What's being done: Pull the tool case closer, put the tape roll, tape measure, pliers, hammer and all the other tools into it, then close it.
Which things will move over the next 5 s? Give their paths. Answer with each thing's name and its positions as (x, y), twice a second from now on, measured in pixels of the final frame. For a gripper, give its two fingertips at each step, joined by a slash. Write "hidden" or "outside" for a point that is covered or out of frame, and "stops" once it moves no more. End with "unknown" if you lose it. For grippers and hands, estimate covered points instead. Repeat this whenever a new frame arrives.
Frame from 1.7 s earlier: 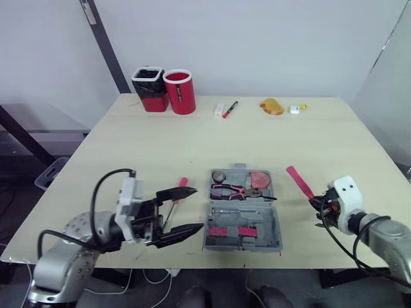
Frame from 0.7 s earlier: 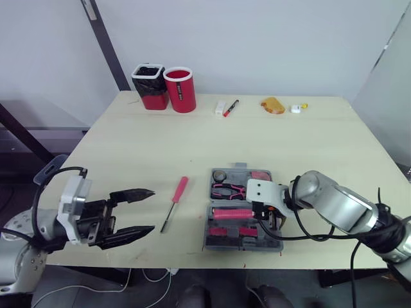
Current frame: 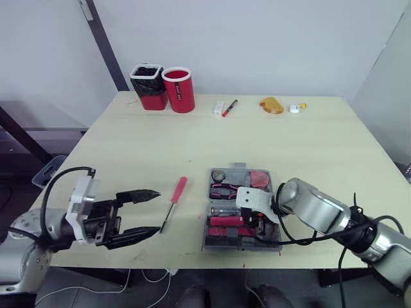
pink-handled screwdriver: (175, 201) (175, 201) (175, 201) (175, 201) (175, 201) (175, 201) (175, 201) (175, 201) (175, 201) (175, 201) (168, 206)
left gripper: (161, 194)/(161, 228) (163, 194)/(164, 228) (166, 195)/(168, 228) (168, 195)/(171, 228) (166, 197)/(171, 227) (152, 206)/(163, 227) (122, 223)/(142, 232) (142, 192)/(165, 199) (157, 186)/(180, 190) (170, 195)/(190, 198) (164, 202)/(173, 203)
right gripper: (245, 218)/(245, 225) (243, 215)/(243, 221) (241, 212)/(241, 216) (239, 214)/(239, 218) (239, 217)/(240, 220) (268, 219)/(264, 227) (340, 230)/(322, 248) (296, 200)/(283, 228) (274, 186)/(263, 217) (267, 182)/(256, 214) (268, 184)/(258, 217)

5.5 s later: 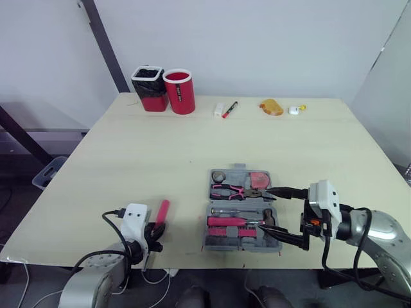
pink-handled screwdriver: (157, 231) (157, 231) (158, 231) (158, 231) (158, 230) (158, 226) (157, 220) (169, 223) (193, 240) (195, 240) (198, 240)
left gripper: (154, 225)/(164, 225) (142, 202)/(153, 216) (144, 197)/(157, 212) (155, 203)/(171, 211) (161, 211)/(178, 215) (158, 216)/(171, 218) (153, 214)/(164, 214) (162, 214)/(168, 220) (182, 204)/(188, 209) (179, 223)/(194, 228) (176, 234)/(196, 240)
right gripper: (266, 191)/(258, 225) (262, 194)/(258, 233) (260, 195)/(258, 236) (259, 195)/(258, 236) (261, 193)/(259, 233) (265, 191)/(262, 230) (265, 191)/(262, 230) (267, 192)/(263, 230) (269, 192)/(265, 230) (272, 194)/(268, 233) (275, 197)/(271, 236)

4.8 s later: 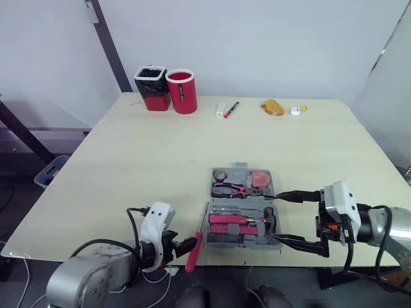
pink-handled screwdriver: (197, 240) (199, 240) (200, 240) (200, 240) (192, 236) (185, 225) (195, 217) (221, 224) (234, 238) (233, 237) (231, 235)
left gripper: (177, 234)/(198, 239) (177, 235)/(196, 241) (182, 233)/(202, 237) (187, 235)/(203, 237) (187, 232)/(198, 234) (183, 220)/(191, 224) (193, 212)/(198, 219) (218, 219)/(221, 228) (230, 235)/(232, 243) (230, 234)/(232, 242) (229, 231)/(230, 239)
right gripper: (275, 196)/(270, 235) (278, 197)/(274, 236) (279, 198)/(277, 238) (279, 200)/(277, 241) (279, 200)/(277, 241) (280, 198)/(276, 238) (288, 200)/(283, 240) (307, 209)/(302, 250) (318, 216)/(312, 256) (318, 217)/(310, 256) (313, 223)/(306, 262)

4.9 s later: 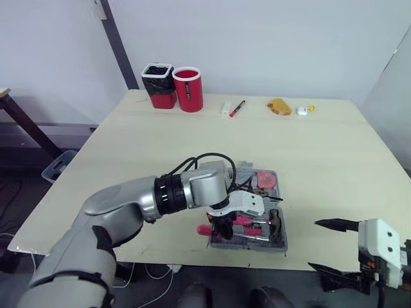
pink-handled screwdriver: (230, 234) (238, 236) (243, 239) stops
left gripper: (227, 231)/(229, 239) (235, 233)/(236, 242) (241, 235)/(242, 244) (242, 232)/(245, 251) (248, 219)/(248, 242) (252, 227)/(252, 235) (248, 231)/(248, 236) (243, 233)/(244, 238) (229, 207)/(229, 211) (173, 196)/(186, 207) (157, 197)/(172, 211)
right gripper: (314, 223)/(307, 262) (310, 222)/(302, 262) (308, 222)/(299, 262) (308, 223)/(299, 263) (312, 216)/(301, 252) (313, 215)/(301, 248) (313, 217)/(302, 251) (313, 217)/(302, 251) (303, 198)/(288, 225) (315, 194)/(299, 216) (337, 201)/(320, 221)

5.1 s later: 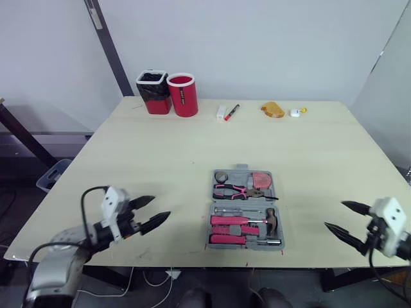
pink-handled hammer: (244, 221) (244, 221) (244, 222) (244, 223) (245, 230) (245, 236) stops
pink-handled screwdriver: (242, 241) (242, 241) (243, 242) (243, 243) (243, 251) (243, 258) stops
grey tool case: (244, 210) (244, 211) (244, 211) (245, 212) (245, 218) (245, 224) stops
left gripper: (155, 197)/(171, 212) (177, 199)/(186, 210) (198, 200)/(201, 208) (215, 202)/(213, 207) (215, 209)/(212, 213) (215, 214)/(211, 218) (204, 212)/(204, 219) (192, 209)/(196, 219) (174, 208)/(182, 226) (195, 221)/(199, 232) (217, 232)/(217, 236)
right gripper: (341, 202)/(324, 222) (317, 202)/(306, 216) (293, 203)/(288, 211) (273, 203)/(274, 206) (273, 210)/(274, 213) (274, 215)/(274, 218) (284, 212)/(282, 220) (297, 208)/(292, 221) (324, 208)/(315, 226) (304, 203)/(300, 213) (274, 198)/(274, 201)

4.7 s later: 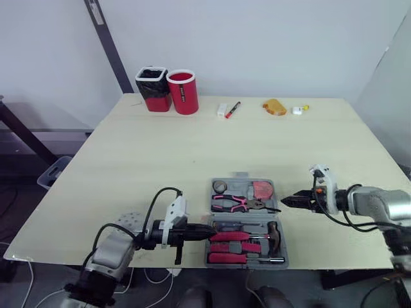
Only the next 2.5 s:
grey tool case: (245, 224) (244, 224) (243, 223) (240, 221) (240, 237) (243, 244)
left gripper: (216, 230)/(216, 234) (218, 234)/(218, 237) (219, 237)/(219, 241) (216, 241)/(216, 244) (168, 223)/(168, 225) (191, 196)/(194, 200)
right gripper: (281, 200)/(281, 202) (268, 197)/(268, 200) (258, 194)/(258, 197) (258, 186)/(259, 189) (271, 201)/(271, 205) (283, 189)/(274, 216)

